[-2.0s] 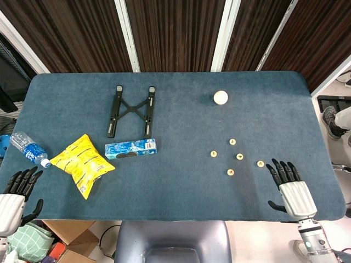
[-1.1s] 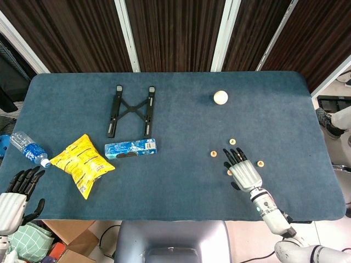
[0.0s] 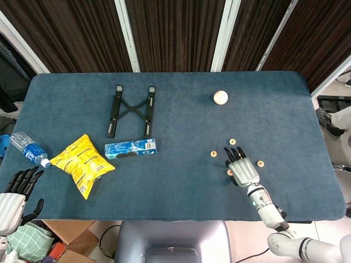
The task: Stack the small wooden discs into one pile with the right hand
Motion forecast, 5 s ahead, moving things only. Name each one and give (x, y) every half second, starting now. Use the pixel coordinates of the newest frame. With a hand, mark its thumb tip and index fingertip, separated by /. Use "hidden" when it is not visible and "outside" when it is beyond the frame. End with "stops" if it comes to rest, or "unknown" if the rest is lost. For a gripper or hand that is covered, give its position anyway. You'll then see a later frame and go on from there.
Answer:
small wooden disc: (230, 172) (231, 171) (239, 157) stops
small wooden disc: (261, 164) (261, 164) hidden hidden hidden hidden (261, 164) (261, 164) (259, 162) (244, 154) (240, 155)
right robot hand: (231, 176)/(227, 165) (233, 175)/(230, 166) (240, 161)/(238, 152) (241, 161)/(240, 152) (242, 161)/(240, 151) (249, 162)/(247, 150) (265, 169)/(263, 156) (261, 168)/(259, 160) (259, 166)/(258, 157) (244, 159)/(243, 150) (240, 159)/(239, 151)

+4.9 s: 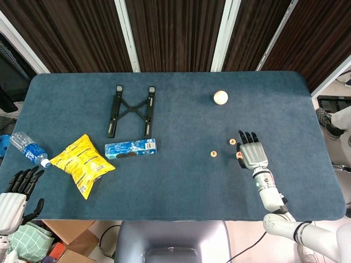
right robot hand: (239, 159)/(238, 151) (242, 159)/(241, 151) (241, 159)/(240, 148) (245, 160)/(242, 147) (243, 162)/(240, 151) (242, 162)/(240, 151) (236, 161)/(233, 148) (220, 161)/(217, 148) (212, 160)/(210, 149) (213, 159)/(211, 150) (215, 159)/(214, 151)

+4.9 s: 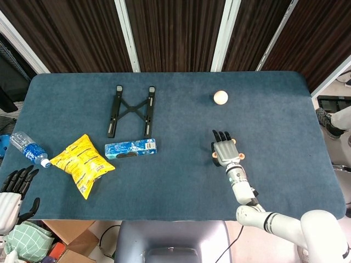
small wooden disc: (216, 155) (220, 155) (241, 155) (244, 156) (243, 156) (242, 156) (242, 156) (242, 156) (242, 156) (242, 156) hidden
small wooden disc: (233, 142) hidden (233, 142) (233, 142) (233, 142) (233, 142) (233, 142) (233, 142) (233, 143) (230, 145) (233, 149)
right robot hand: (214, 159)/(213, 151) (219, 158)/(219, 150) (240, 159)/(239, 151) (243, 159)/(242, 151) (241, 159)/(238, 147) (240, 151)/(238, 138) (235, 146)/(234, 134) (234, 146)/(233, 136) (233, 146)/(232, 138) (229, 149)/(229, 140) (233, 153)/(232, 145)

